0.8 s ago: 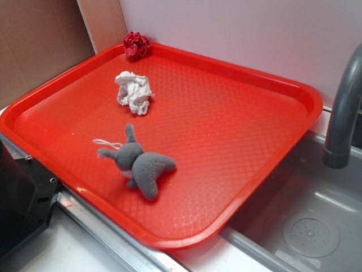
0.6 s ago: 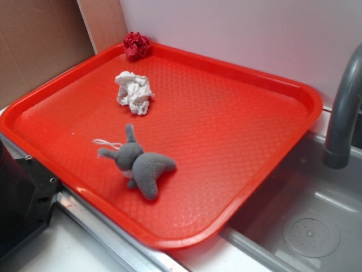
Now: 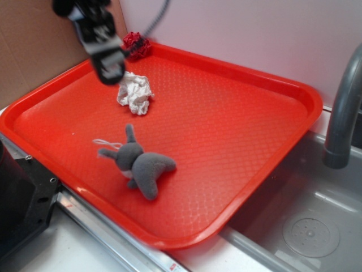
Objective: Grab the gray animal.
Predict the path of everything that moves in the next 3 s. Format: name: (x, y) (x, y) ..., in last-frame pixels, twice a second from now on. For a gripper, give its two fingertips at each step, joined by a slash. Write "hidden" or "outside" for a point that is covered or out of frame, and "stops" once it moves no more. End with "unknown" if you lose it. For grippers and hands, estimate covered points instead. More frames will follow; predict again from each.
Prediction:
gray plush bunny: (141, 165) (141, 165) (141, 165) (143, 165) (150, 165) (113, 137) (72, 109)
robot's right gripper: (101, 47)/(117, 73) (118, 103)/(110, 138) (142, 116)/(130, 155) (143, 148)/(121, 186) (161, 164)/(140, 197) (164, 153)/(153, 179) (51, 62)/(53, 82)

